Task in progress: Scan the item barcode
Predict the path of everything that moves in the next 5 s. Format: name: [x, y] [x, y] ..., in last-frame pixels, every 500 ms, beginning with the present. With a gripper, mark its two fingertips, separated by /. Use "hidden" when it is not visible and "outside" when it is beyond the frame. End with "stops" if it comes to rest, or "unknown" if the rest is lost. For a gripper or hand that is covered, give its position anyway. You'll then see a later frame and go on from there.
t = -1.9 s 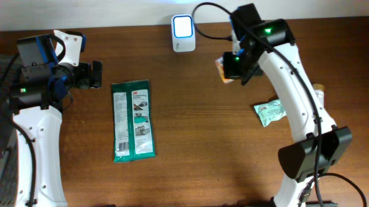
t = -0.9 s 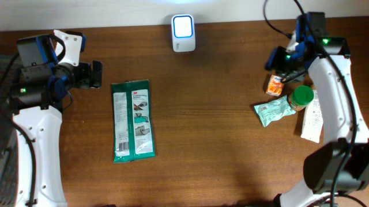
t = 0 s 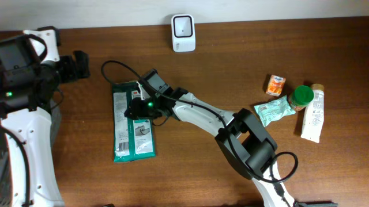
large green 3M packet: [133, 121] [143, 123] [188, 107] [183, 109] [183, 141] [183, 141] [183, 141] [187, 135] stops
robot's left gripper: [50, 62]/[84, 56] [48, 66]/[80, 55] [71, 70]/[102, 65] [80, 70]/[110, 67] [81, 70]/[110, 68] [80, 70]/[110, 67] [96, 74]/[124, 74] [123, 87]/[148, 89] [167, 107]/[182, 114] [167, 109]/[182, 116] [157, 113]/[166, 113]
robot's right gripper: [124, 114]/[134, 114] [132, 132]/[142, 131] [184, 89]/[196, 84] [180, 81]/[182, 80] [196, 102]/[199, 102] [212, 115]/[216, 114] [197, 144]/[204, 145] [194, 99]/[203, 102] [208, 115]/[218, 118] [195, 108]/[202, 112] [195, 124]/[203, 127]

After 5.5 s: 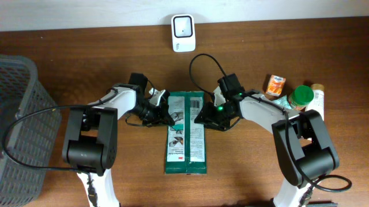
large green 3M packet: [186, 132] [191, 128] [190, 131] [186, 119] [183, 108] [183, 85] [203, 46] [220, 11] [213, 10] [222, 9] [195, 56]
robot's left gripper: [172, 124]/[172, 124] [173, 123]/[173, 123] [173, 124]/[173, 124] [173, 124]/[173, 124] [170, 123]/[170, 123] [117, 90]/[136, 86] [111, 91]/[134, 87] stops
robot's right gripper: [196, 122]/[204, 126] [192, 113]/[198, 115] [197, 129]/[205, 133] [191, 133]/[200, 136] [193, 131]/[193, 131] [190, 98]/[191, 98] [211, 42]/[211, 42] [218, 17]/[218, 17] [211, 15]/[211, 15] [215, 14]/[215, 14] [203, 60]/[203, 60]

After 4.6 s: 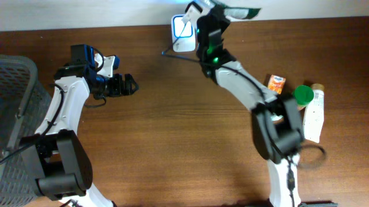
large green 3M packet: [225, 9] [188, 68] [216, 86] [244, 104] [255, 111] stops
robot's left gripper: [111, 91]/[134, 87] [111, 91]/[134, 87] [111, 91]/[134, 87] [111, 91]/[134, 87] [111, 91]/[134, 87] [111, 91]/[134, 87] [111, 91]/[134, 87] [111, 91]/[134, 87] [98, 59]/[128, 63] [99, 114]/[132, 122] [101, 131]/[133, 137]
robot's right gripper: [219, 6]/[219, 6] [201, 77]/[201, 76] [268, 105]/[268, 105] [271, 89]/[294, 93] [260, 108]/[291, 102] [253, 112]/[286, 102] [247, 129]/[277, 121] stops

